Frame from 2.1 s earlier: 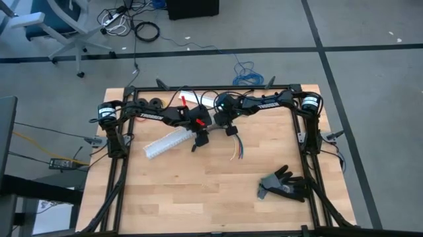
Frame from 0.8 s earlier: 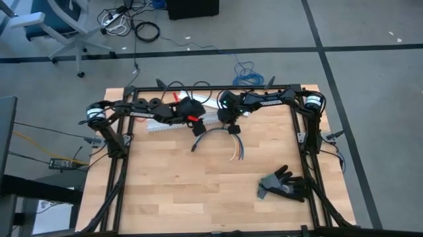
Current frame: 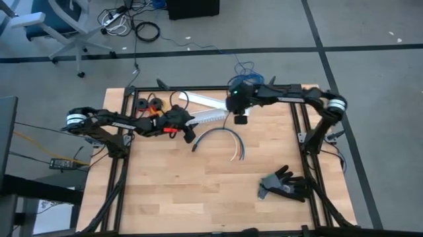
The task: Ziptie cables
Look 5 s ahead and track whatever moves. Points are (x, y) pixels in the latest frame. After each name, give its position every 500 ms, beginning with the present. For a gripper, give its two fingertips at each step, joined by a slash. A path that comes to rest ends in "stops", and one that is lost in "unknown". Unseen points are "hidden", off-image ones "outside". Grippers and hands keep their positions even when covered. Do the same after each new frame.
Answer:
multicolored cable bundle with black zip tie: (223, 136) (223, 136) (223, 136) (223, 136) (222, 134) (222, 132) (218, 127) (213, 126) (207, 125) (202, 122) (202, 122)
robot's left gripper: (195, 118)/(198, 123) (196, 122)/(199, 128) (192, 135)/(194, 140) (192, 143)/(195, 149) (198, 144)/(199, 146) (196, 128)/(196, 129) (195, 121)/(196, 123) (183, 119)/(183, 120) (173, 125)/(173, 126) (169, 127)/(170, 128) (170, 129)/(170, 130)
robot's right gripper: (230, 110)/(230, 106) (243, 113)/(244, 109) (244, 134)/(246, 131) (236, 137)/(238, 134) (235, 134)/(237, 131) (228, 134)/(230, 130) (214, 135)/(215, 132) (219, 131)/(219, 131) (221, 124)/(221, 124) (214, 116)/(214, 116) (220, 126)/(222, 124)

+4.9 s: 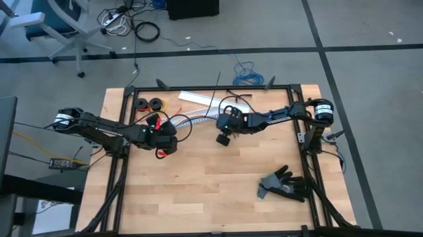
multicolored cable bundle with black zip tie: (202, 122) (202, 122) (202, 122) (201, 121) (197, 118) (194, 117) stops
robot's left gripper: (169, 129)/(170, 130) (171, 129)/(171, 130) (172, 129)/(172, 130) (171, 128)/(172, 130) (168, 125)/(168, 126) (162, 127)/(163, 129) (161, 126)/(161, 127) (161, 124)/(162, 125) (157, 119)/(160, 122) stops
robot's right gripper: (220, 126)/(221, 124) (223, 127)/(226, 122) (224, 130)/(228, 125) (228, 128)/(228, 128) (225, 120)/(225, 120) (218, 115)/(218, 115) stops

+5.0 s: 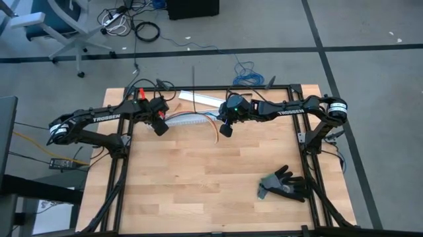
white slotted cable duct: (184, 118) (184, 118) (185, 119) (185, 119) (186, 119) (187, 119) (188, 119) (190, 118) (196, 117) stops
multicolored cable bundle with black zip tie: (192, 117) (192, 117) (193, 118) (194, 118) (195, 117) (197, 115) (200, 114) (204, 114) (211, 113) stops
robot's left gripper: (155, 117)/(159, 121) (160, 113)/(165, 118) (171, 109)/(175, 113) (185, 115)/(187, 121) (183, 121)/(185, 127) (183, 121)/(185, 127) (182, 123)/(185, 128) (183, 123)/(185, 128) (183, 123)/(185, 128) (182, 125)/(185, 130) (193, 125)/(196, 131)
robot's right gripper: (217, 117)/(217, 117) (217, 116)/(217, 116) (216, 118)/(218, 111) (216, 129)/(219, 122) (209, 131)/(213, 126) (211, 124)/(212, 123) (220, 110)/(220, 110) (221, 111)/(222, 107) (229, 108)/(230, 102) (231, 103)/(232, 98) (245, 123)/(247, 119)

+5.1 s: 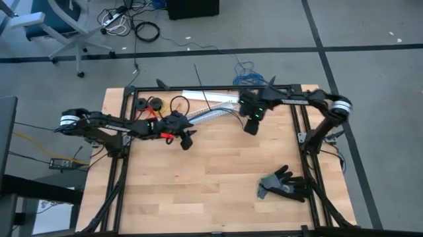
robot's right gripper: (249, 125)/(251, 121) (242, 120)/(244, 116) (235, 120)/(240, 111) (235, 122)/(239, 116) (237, 107)/(237, 107) (236, 110)/(237, 108) (234, 118)/(237, 110) (237, 112)/(238, 112) (238, 105)/(238, 105) (238, 112)/(239, 109) (240, 105)/(243, 98)

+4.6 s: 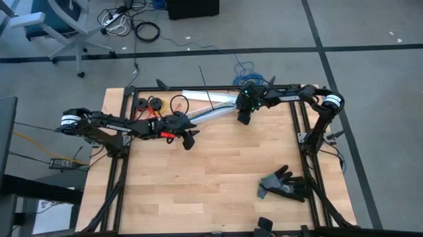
robot's left gripper: (197, 126)/(200, 131) (194, 123)/(197, 129) (185, 113)/(188, 118) (185, 111)/(185, 111) (185, 117)/(185, 117) (184, 119)/(184, 119) stops
robot's right gripper: (237, 113)/(239, 109) (240, 104)/(244, 97) (235, 118)/(235, 118) (217, 114)/(217, 114) (221, 103)/(221, 102) (226, 91)/(226, 90) (225, 99)/(225, 97) (227, 100)/(226, 98) (227, 98)/(227, 98) (226, 103)/(226, 100) (228, 105)/(228, 104)

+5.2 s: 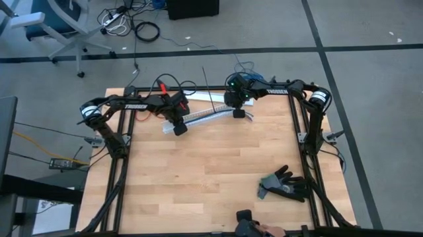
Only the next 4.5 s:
robot's left gripper: (183, 123)/(183, 123) (178, 127)/(178, 127) (174, 126)/(174, 126) (189, 116)/(189, 116) (183, 117)/(183, 117) (172, 121)/(172, 121) (178, 118)/(178, 118) (183, 118)/(183, 118) (174, 122)/(174, 122) (182, 119)/(182, 119)

